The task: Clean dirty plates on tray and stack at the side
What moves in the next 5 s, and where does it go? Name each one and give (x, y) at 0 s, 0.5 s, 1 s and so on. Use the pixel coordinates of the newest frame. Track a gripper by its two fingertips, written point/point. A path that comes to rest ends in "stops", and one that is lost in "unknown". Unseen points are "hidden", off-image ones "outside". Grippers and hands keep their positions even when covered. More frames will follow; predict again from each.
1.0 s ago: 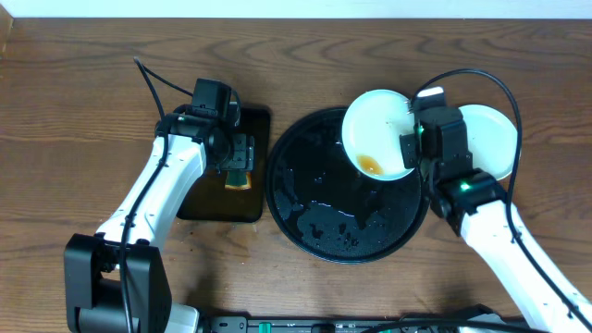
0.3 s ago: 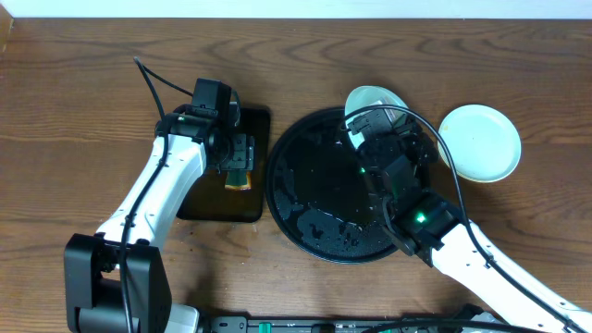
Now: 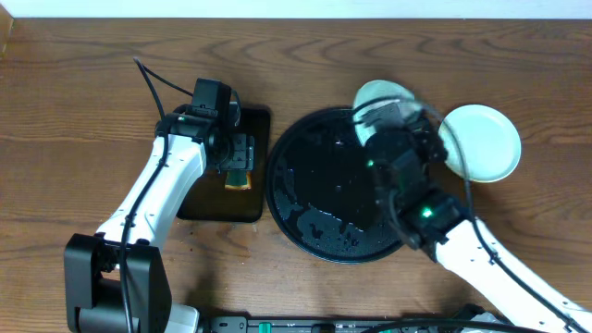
white plate with sauce stain: (388, 119) (471, 125) (481, 140) stops
robot's left gripper: (216, 158)/(249, 159) (216, 158)/(249, 159) (216, 158)/(249, 159) (213, 174)/(247, 172) (203, 183)/(239, 178) (189, 198)/(228, 197) stops
robot's right gripper: (423, 113)/(423, 113) (530, 136)/(530, 136) (492, 138)/(511, 148) (425, 169)/(458, 183) (420, 178)/(469, 186) (422, 189)/(473, 195) (422, 189)/(473, 196) (447, 185)/(499, 190) (441, 183)/(493, 183) (433, 190)/(483, 188) (432, 190)/(482, 188)

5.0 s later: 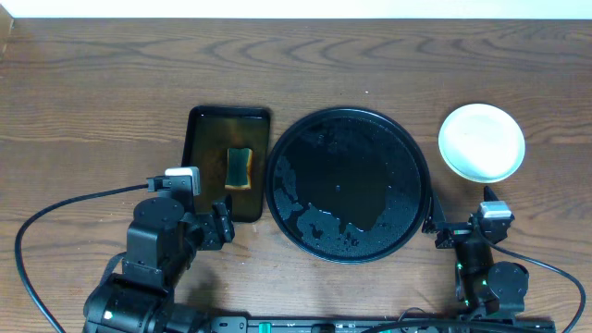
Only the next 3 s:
robot's left gripper: (189, 198)/(228, 197) (177, 205)/(216, 201) (172, 202)/(206, 196) (164, 191)/(202, 188) stops

